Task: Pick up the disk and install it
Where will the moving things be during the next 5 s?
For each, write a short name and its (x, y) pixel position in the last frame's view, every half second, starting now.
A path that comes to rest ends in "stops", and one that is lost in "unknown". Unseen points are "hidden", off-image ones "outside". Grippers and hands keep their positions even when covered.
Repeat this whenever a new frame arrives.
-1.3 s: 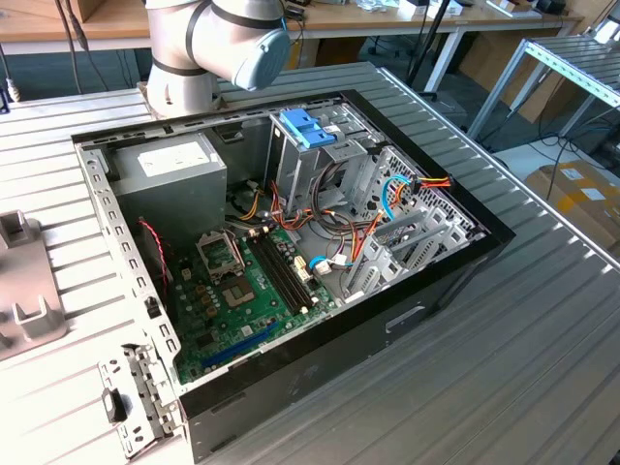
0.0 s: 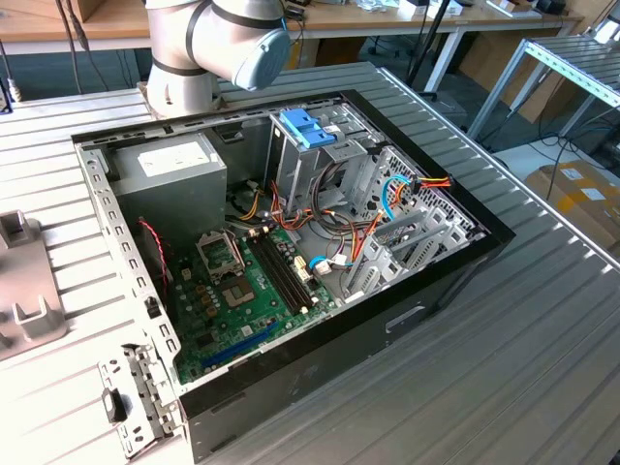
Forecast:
hard disk in blue caddy: (3, 97) (3, 95) (3, 93) (3, 90) (4, 87) (4, 84) (4, 82) (5, 79) (5, 77) stops

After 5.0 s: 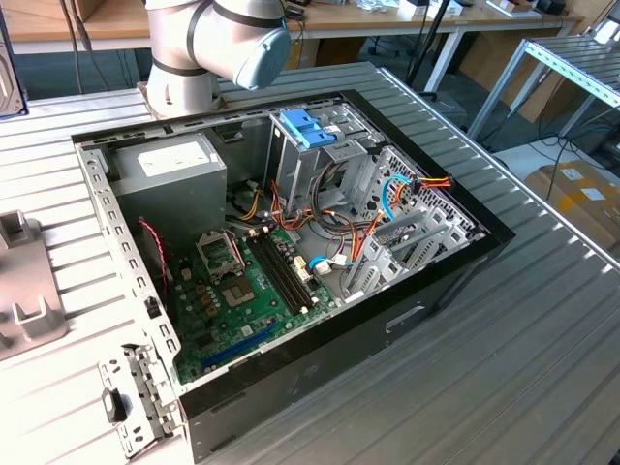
hard disk in blue caddy: (6, 73) (6, 71) (7, 68) (8, 66) (8, 64) (9, 62) (10, 60) (11, 58) stops

